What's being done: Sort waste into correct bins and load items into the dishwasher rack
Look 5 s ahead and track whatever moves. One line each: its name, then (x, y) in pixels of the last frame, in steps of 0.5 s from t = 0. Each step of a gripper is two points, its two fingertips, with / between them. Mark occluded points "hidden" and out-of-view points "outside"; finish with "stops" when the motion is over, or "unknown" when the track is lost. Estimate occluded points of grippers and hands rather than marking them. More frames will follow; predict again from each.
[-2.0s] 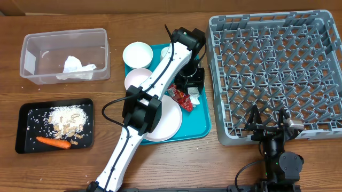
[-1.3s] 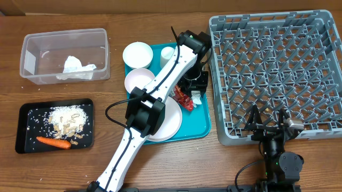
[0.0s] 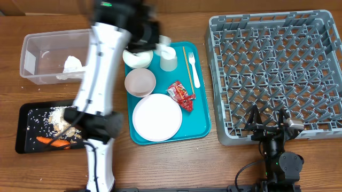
crumpled white napkin: (163, 45) (91, 57) (81, 64) stops
red snack wrapper: (181, 97) (181, 97) (181, 97) (181, 97) (182, 97) (186, 99) (188, 77) (137, 59) (61, 48) (52, 58) (53, 67)
robot's left gripper: (150, 47)/(150, 47) (59, 54)/(81, 39) (131, 51)/(145, 45) (167, 80)/(188, 85) (166, 87)/(182, 94) (171, 91)/(180, 95) (180, 81)/(180, 81) (132, 31)/(132, 31) (57, 37)/(57, 37) (51, 64)/(74, 48) (136, 38)/(161, 36)

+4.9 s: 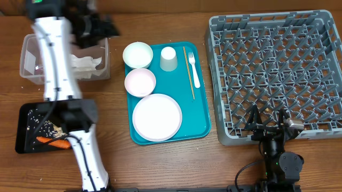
robot's left gripper: (101, 43)/(122, 34) (183, 48)/(205, 54) (161, 47)/(187, 47) (29, 48)/(57, 29) outside/(13, 38) stops
robot's right gripper: (255, 106)/(281, 109) (255, 106)/(281, 109) (255, 106)/(281, 109) (255, 106)/(281, 109) (258, 110)/(281, 100) (280, 108)/(281, 99) (278, 21)/(307, 26) (185, 36)/(210, 34) (165, 80)/(187, 74) (177, 78)/(200, 72) (176, 78)/(198, 73)

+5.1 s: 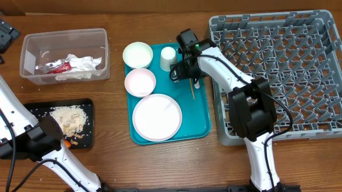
white plastic fork: (194, 70) (191, 73) (189, 74) (189, 74) (190, 74) (190, 75) stops
wooden chopstick: (189, 73) (187, 73) (184, 73) (184, 73) (184, 73) (184, 73) (184, 73) (184, 73) (184, 73) (183, 73) (182, 73)
robot's right gripper: (176, 79)/(198, 75) (180, 87)/(193, 86) (186, 85)/(193, 86) (188, 80)/(196, 82) (189, 76)/(196, 77) (189, 80)/(192, 80) (189, 80)/(189, 80) (191, 67)/(200, 69) (182, 67)/(197, 69) (186, 73)/(199, 74) (188, 73)/(198, 74)

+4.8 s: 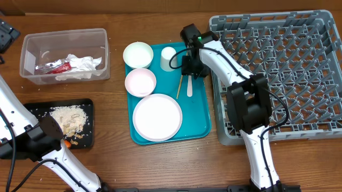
white plastic fork: (190, 78) (193, 76) (194, 75) (208, 62) (226, 58) (222, 84) (222, 84) hidden hidden (222, 84) (222, 84)
wooden chopstick: (182, 73) (182, 73) (182, 73) (182, 73) (182, 73) (182, 73) (182, 73) (184, 73) (190, 75) (207, 56) (224, 40)
robot's right gripper: (188, 74)/(198, 75) (192, 72)/(197, 72) (195, 75)/(196, 75) (204, 50)/(204, 50) (221, 44)/(224, 44) (199, 44)/(211, 46) (177, 65)/(189, 66) (179, 78)/(188, 79) (188, 82)/(189, 82) (208, 49)/(208, 49) (228, 53)/(228, 53)

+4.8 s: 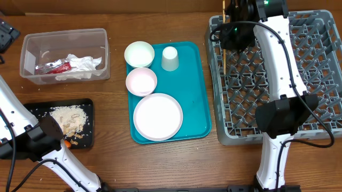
wooden chopstick: (224, 37) (224, 45) (225, 52) (225, 58) (224, 61) (224, 65) stops
large pale pink plate: (158, 117) (158, 117) (158, 117) (158, 117) (158, 117) (158, 117) (158, 117) (158, 117) (160, 116) (189, 99) (256, 56)
robot's right gripper: (225, 48)/(225, 48) (222, 54)/(236, 54) (222, 55)/(233, 56) (224, 62)/(224, 62) (220, 68)/(220, 68) (224, 74)/(224, 74) (174, 71)/(197, 73) (175, 104)/(193, 101) (183, 112)/(183, 112) (201, 108)/(201, 108) (292, 60)/(293, 60)

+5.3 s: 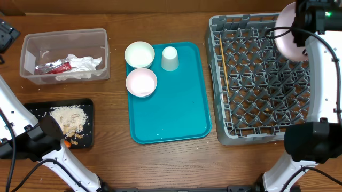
large pale pink plate: (297, 31) (311, 29) (302, 38) (302, 44) (303, 55) stops
robot's right gripper: (329, 37)/(330, 37) outside (328, 41)/(328, 41) (320, 50)/(320, 50) (305, 56)/(335, 61) (255, 3)/(277, 18) (168, 44)/(194, 48) (151, 79)/(168, 81) (159, 84)/(172, 86) (155, 83)/(167, 85) (159, 67)/(182, 73)

